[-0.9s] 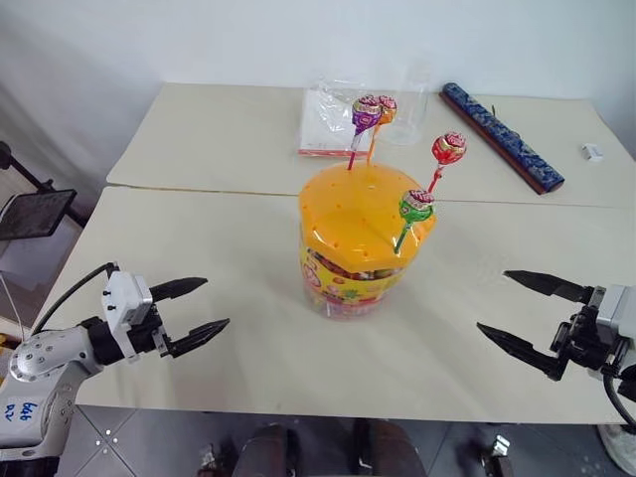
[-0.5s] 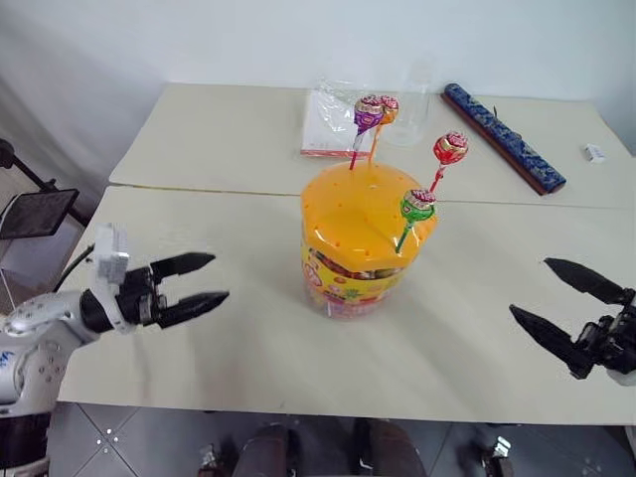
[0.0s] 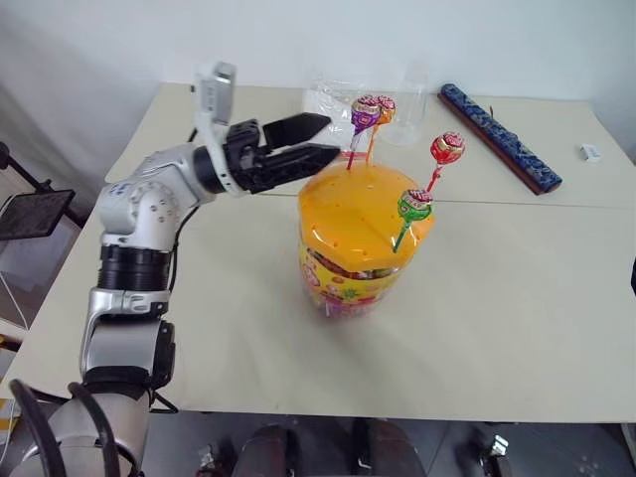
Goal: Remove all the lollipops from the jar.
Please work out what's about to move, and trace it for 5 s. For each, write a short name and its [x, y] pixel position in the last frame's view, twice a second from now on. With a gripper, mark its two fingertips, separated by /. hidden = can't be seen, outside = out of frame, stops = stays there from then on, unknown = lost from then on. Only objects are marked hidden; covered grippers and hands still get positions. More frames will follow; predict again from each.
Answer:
purple lollipop: [364, 123] [364, 123] [313, 98] [206, 242] [199, 267] [193, 292] [190, 302] hidden [190, 302] stops
orange lollipop: [381, 122] [381, 122] [372, 123] [382, 124] [376, 125] [371, 125] [368, 102] [346, 44] [253, 135] [221, 311] [227, 296]
green lollipop: [413, 215] [413, 215] [414, 218] [425, 221] [421, 219] [416, 217] [419, 216] [415, 216] [420, 216] stops
left gripper: [331, 120]/[341, 150] [359, 139]/[368, 154] [317, 125]/[320, 128] [218, 237]/[220, 242] [271, 192]/[274, 207] [324, 147]/[328, 171] [359, 103]/[364, 125] [358, 48]/[361, 54] [262, 144]/[264, 148] [226, 315]/[229, 319] [221, 275]/[224, 291]
right gripper: [634, 253]/[632, 278] [631, 250]/[622, 253] [567, 250]/[558, 271] [472, 267]/[460, 356] outside outside outside [624, 233]/[614, 236] [536, 213]/[509, 301] [472, 301]/[484, 393] [455, 255]/[458, 323]

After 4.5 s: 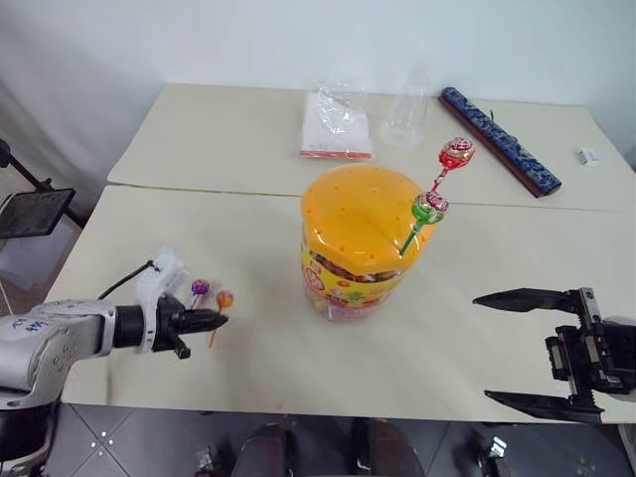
orange lollipop: [221, 311] [227, 296] [233, 281] [237, 269] stops
red lollipop: [452, 160] [448, 160] [444, 159] [438, 158] [534, 137] [532, 278] [526, 304] [526, 302] stops
green lollipop: [425, 217] [421, 217] [418, 217] [414, 217] [414, 217] [414, 217] [414, 217] [421, 220] [448, 201] [519, 183] [527, 264]
left gripper: [226, 315]/[229, 319] [221, 275]/[224, 291] [216, 234]/[219, 263] [211, 199]/[214, 236] [230, 209]/[230, 256] [251, 238]/[249, 294] [234, 224]/[233, 270] [238, 218]/[236, 262] [251, 216]/[248, 263] [256, 215]/[252, 267] [256, 230]/[255, 284]
right gripper: [472, 301]/[484, 393] [455, 255]/[458, 323] [438, 208]/[432, 253] [419, 176]/[411, 194] [508, 163]/[502, 171] [545, 287]/[540, 295] [493, 241]/[481, 280] [417, 220]/[409, 273] [403, 208]/[398, 234] [478, 191]/[471, 204] [539, 242]/[522, 270]

